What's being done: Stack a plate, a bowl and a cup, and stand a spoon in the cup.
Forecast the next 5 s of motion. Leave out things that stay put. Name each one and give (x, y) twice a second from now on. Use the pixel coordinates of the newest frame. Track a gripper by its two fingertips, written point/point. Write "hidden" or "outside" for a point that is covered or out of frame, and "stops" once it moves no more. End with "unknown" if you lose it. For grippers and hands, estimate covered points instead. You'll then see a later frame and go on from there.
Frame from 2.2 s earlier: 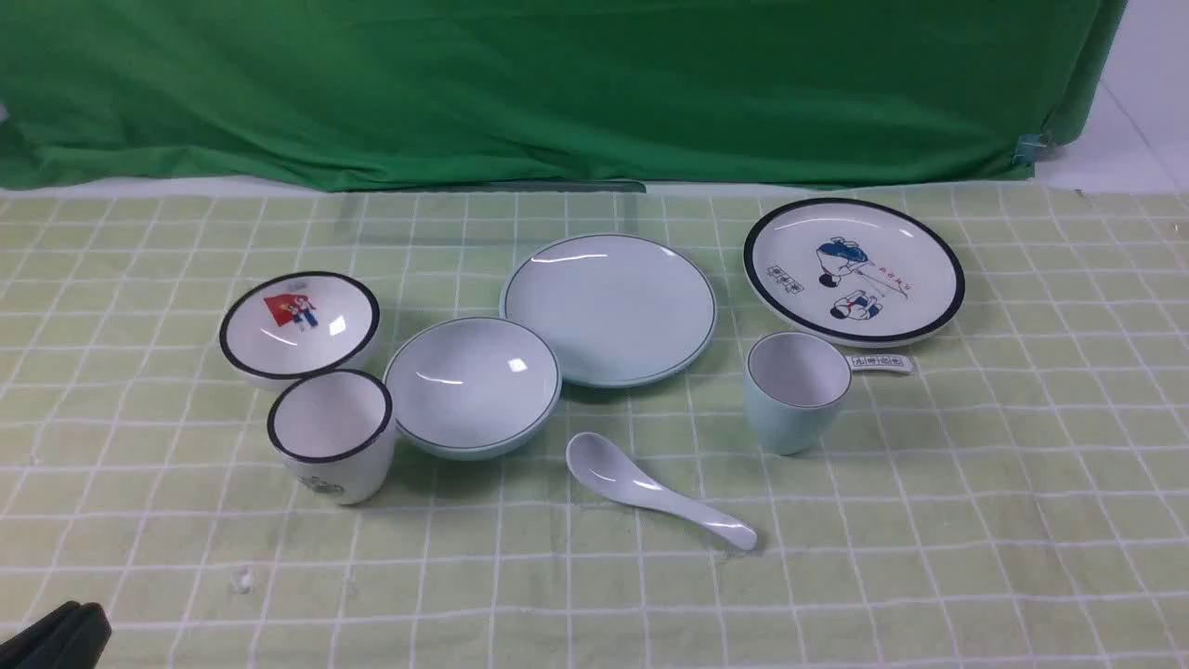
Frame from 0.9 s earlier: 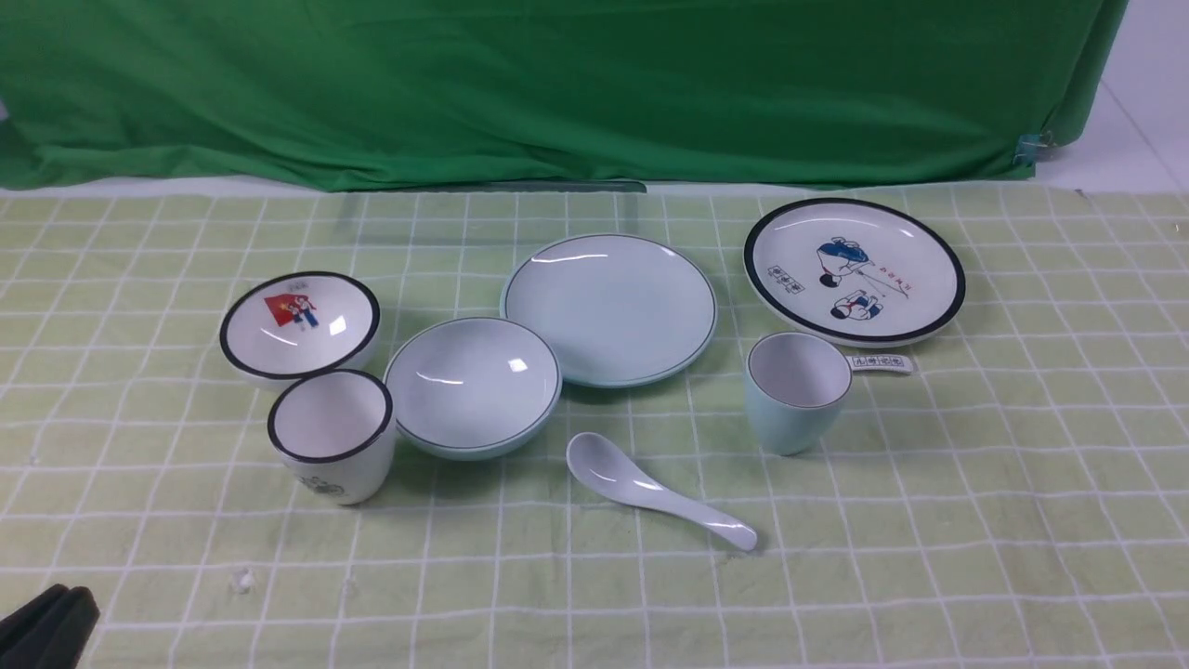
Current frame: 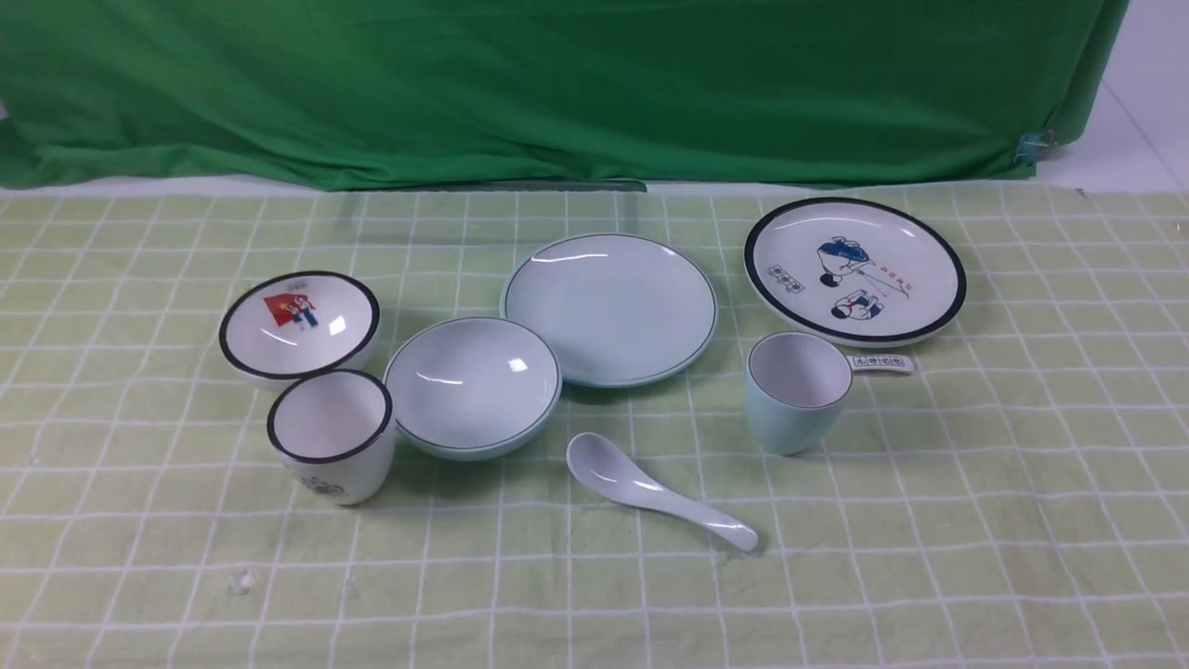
pale blue bowl: (472, 387) (472, 387) (472, 387) (520, 343) (567, 300) (610, 268) (633, 279) stops
pale blue cup: (797, 392) (797, 392) (797, 392) (797, 392) (797, 392) (797, 392) (797, 392) (792, 381) (784, 366) (676, 256) (649, 242)
robot's left gripper: outside outside (362, 282)/(368, 284) (427, 271)/(472, 300) (441, 332)/(453, 340) (539, 195)/(542, 196) (520, 241)/(548, 251) outside outside (68, 431)/(119, 453) (110, 373)/(163, 393)
robot's right gripper: outside outside (1008, 536)/(1010, 535) (930, 551)/(936, 545) (926, 545)/(937, 535) (919, 529)/(934, 516) (872, 470)/(906, 446) (762, 313)/(808, 283) (768, 300)/(776, 294) (653, 176)/(662, 171) (617, 209)/(645, 198)

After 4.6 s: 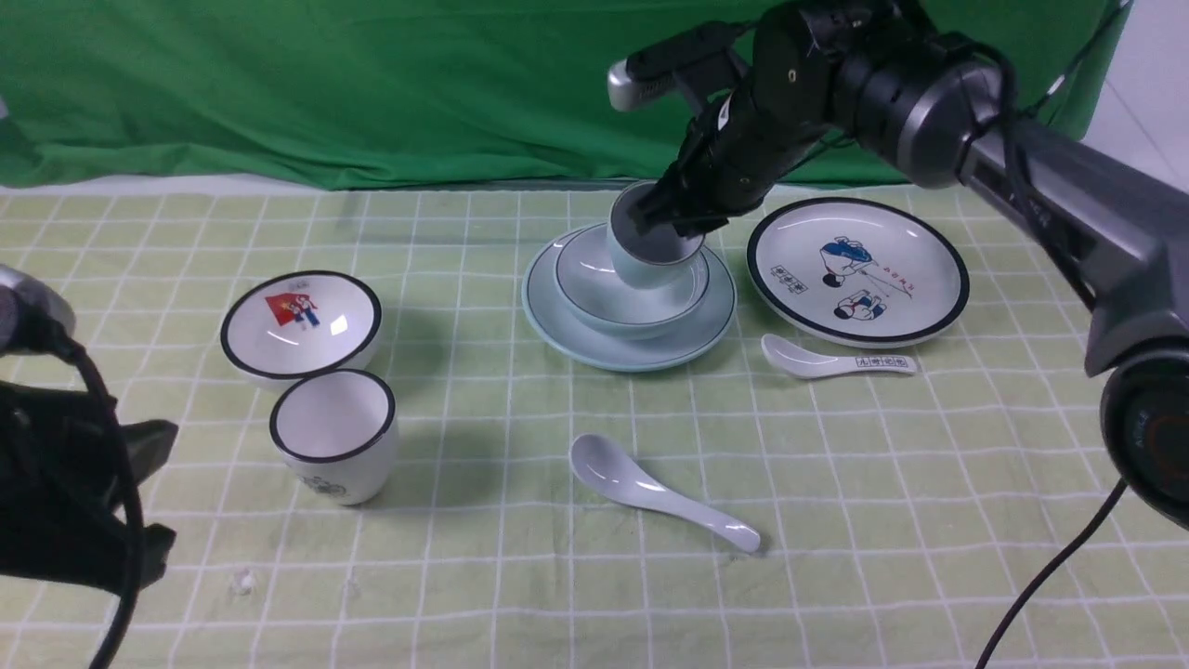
pale blue cup: (654, 234) (648, 244) (642, 254) stops
plain pale ceramic spoon: (658, 492) (658, 492) (658, 492) (662, 477) (660, 461) (671, 461) (658, 363) (644, 266) (631, 221) (618, 214) (609, 216)
robot's left gripper: (87, 409)/(138, 430) (110, 373)/(163, 393) (124, 380)/(179, 400) (125, 383)/(182, 403) (125, 383)/(183, 403) (125, 384)/(184, 403) (139, 389)/(196, 407) (139, 383)/(197, 401) (140, 366)/(198, 384) stops
robot's right gripper: (645, 191)/(654, 186) (611, 207)/(646, 194) (666, 324)/(675, 320) (669, 540)/(673, 535) (683, 407)/(714, 404) (625, 371)/(687, 384) (645, 399)/(685, 405) (637, 322)/(646, 320) (611, 34)/(621, 32) (595, 78)/(628, 62) outside

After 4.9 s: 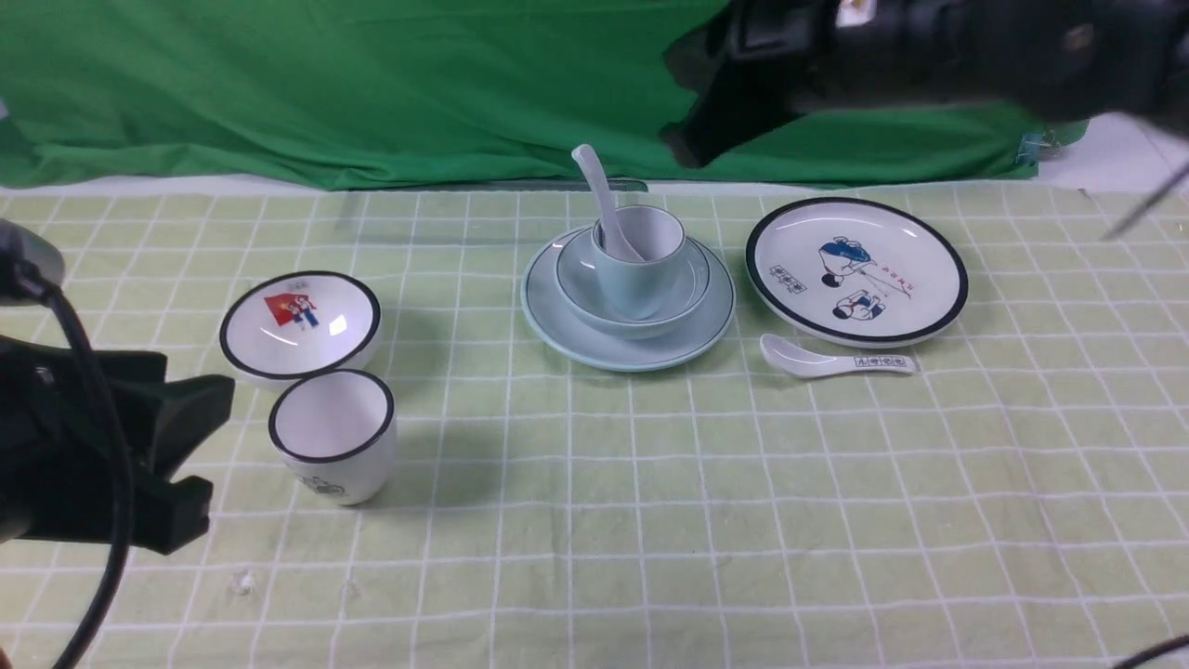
robot's left gripper: (136, 360)/(194, 379) (135, 360)/(194, 379) (135, 360)/(194, 379) (135, 359)/(194, 378) (135, 352)/(194, 371) (135, 344)/(194, 363) (136, 342)/(195, 362) (42, 483)/(108, 496) outside/(31, 622) (25, 633)/(25, 633) (25, 633)/(25, 633)
robot's right gripper: outside outside (1038, 465)/(1041, 463) (1052, 602)/(1057, 598) outside outside outside outside outside stops

